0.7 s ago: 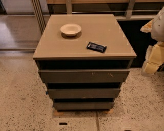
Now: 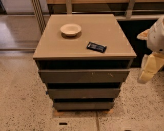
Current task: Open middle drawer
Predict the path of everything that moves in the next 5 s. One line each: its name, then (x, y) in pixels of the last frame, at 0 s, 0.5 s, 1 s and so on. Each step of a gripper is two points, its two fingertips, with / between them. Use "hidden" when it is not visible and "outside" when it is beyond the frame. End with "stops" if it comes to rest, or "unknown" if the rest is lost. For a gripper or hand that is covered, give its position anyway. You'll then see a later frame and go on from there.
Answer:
robot gripper: (137, 37)/(140, 82) (128, 54)/(131, 94) (118, 70)/(121, 105) (111, 82)/(114, 114) (108, 86)/(111, 115) (106, 90)/(108, 116) (104, 91)/(107, 116) (102, 89)/(104, 114) (100, 88)/(103, 113) (100, 87)/(102, 112) (99, 85)/(102, 110)

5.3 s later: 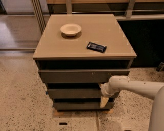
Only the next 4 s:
grey middle drawer: (84, 93) (84, 93) (84, 93) (84, 93) (84, 93) (84, 93) (84, 93) (84, 96) (84, 99)
robot gripper: (98, 83)/(101, 107) (98, 83)/(101, 107) (98, 84)/(101, 107) (98, 84)/(100, 108) (97, 85)/(100, 108) (97, 86)/(100, 111) (97, 87)/(100, 112) (98, 90)/(102, 115) (99, 94)/(105, 118)

